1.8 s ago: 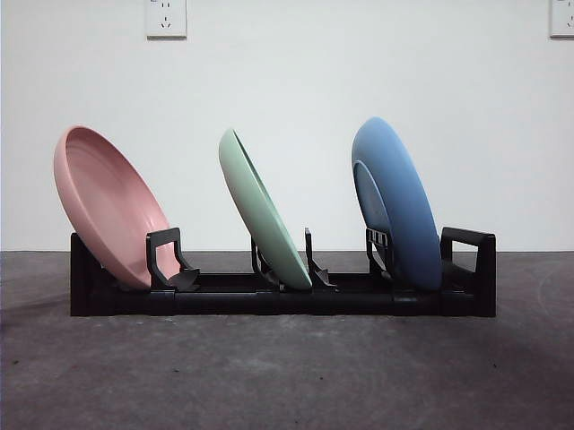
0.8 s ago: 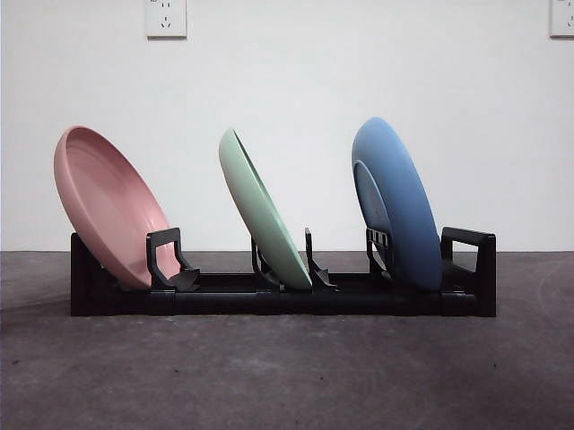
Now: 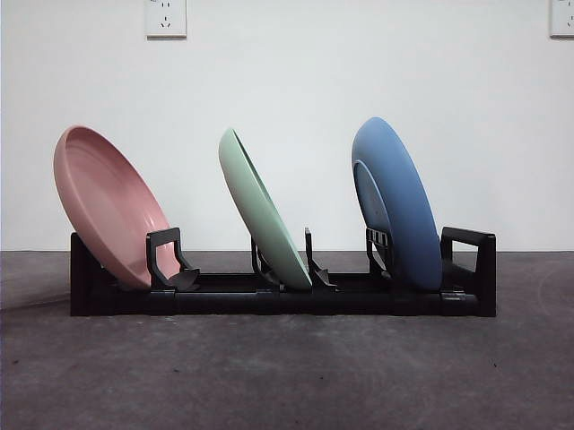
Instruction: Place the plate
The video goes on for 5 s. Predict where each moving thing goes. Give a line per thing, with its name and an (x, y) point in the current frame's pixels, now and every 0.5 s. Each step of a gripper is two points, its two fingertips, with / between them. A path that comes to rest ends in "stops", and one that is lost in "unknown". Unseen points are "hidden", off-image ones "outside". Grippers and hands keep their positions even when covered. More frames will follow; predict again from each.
blue plate: (397, 203) (397, 203) (397, 203) (397, 203) (395, 200) (416, 106) (439, 36) (418, 128) (330, 281) (310, 335) (304, 358)
left gripper: outside (3, 29)/(11, 28) (23, 20)/(29, 20) (30, 17)/(35, 17) stops
right gripper: outside outside (422, 27)/(465, 53) (384, 87)/(420, 107) (363, 128)/(383, 131) outside outside (369, 97)/(384, 93) (286, 256)/(300, 246) (260, 353)/(276, 335) (205, 217)/(253, 223)

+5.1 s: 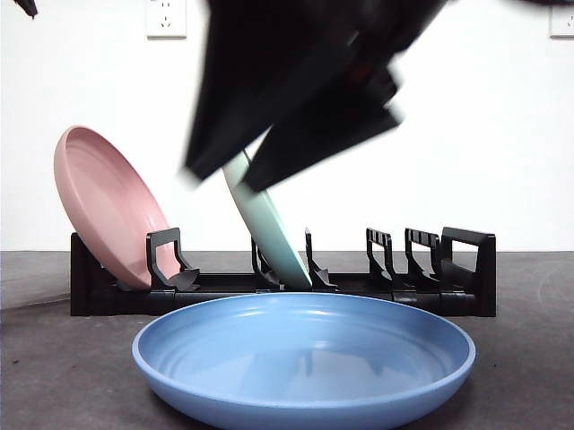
pink plate: (116, 208) (116, 208) (116, 208) (115, 207) (110, 205) (87, 69) (88, 17) (53, 85) (67, 153) (157, 225) (258, 303)
left gripper: (30, 16)/(36, 16) (42, 73)/(86, 65) (60, 115)/(89, 116) (70, 132)/(84, 136) (65, 140)/(76, 145) (23, 21)/(32, 25) outside outside outside (61, 219)/(82, 219) (114, 268)/(135, 269)
right gripper: (192, 176)/(248, 188) (436, 5)/(483, 50) (513, 9)/(530, 25) (541, 10)/(549, 17) stops

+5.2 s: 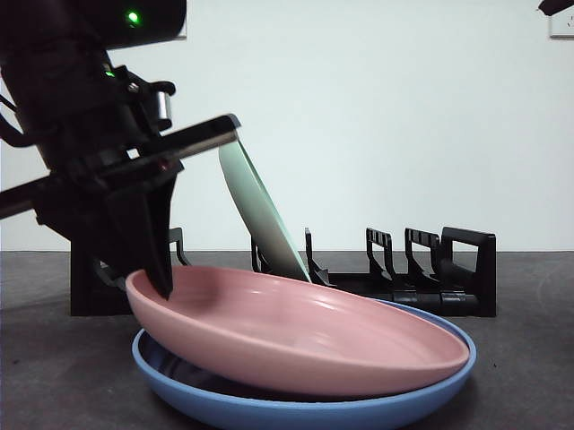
pink plate: (297, 331) (302, 345) stops
green plate: (263, 210) (263, 210) (263, 210) (263, 210) (263, 210) (263, 210) (262, 210) (264, 172) (287, 32) (352, 9) (336, 83)
left gripper: (146, 297)/(167, 298) (95, 267)/(166, 259) (0, 93)/(66, 76) outside outside outside outside outside outside outside outside
right gripper: (538, 8)/(547, 14) (538, 8)/(547, 14) (504, 6)/(513, 20) (326, 9)/(346, 51) (215, 73)/(252, 104) (210, 123)/(239, 140) (214, 136)/(235, 142) (214, 140)/(231, 137) outside outside (300, 75)/(316, 66)

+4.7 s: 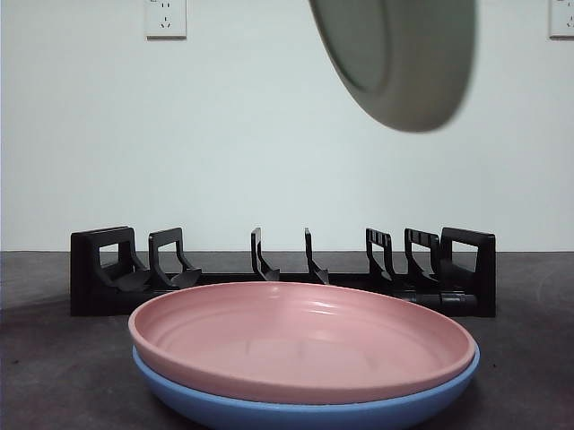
green plate: (390, 22) (303, 121) (319, 238) (323, 318) (312, 331) (306, 330) stops
right gripper: outside (302, 78)/(316, 69) (357, 236)/(355, 214) (389, 347)/(371, 313) (380, 289)/(367, 262) (457, 146)/(475, 140) (535, 106)/(534, 99) (554, 90)/(547, 83) (549, 85)/(542, 79) stops

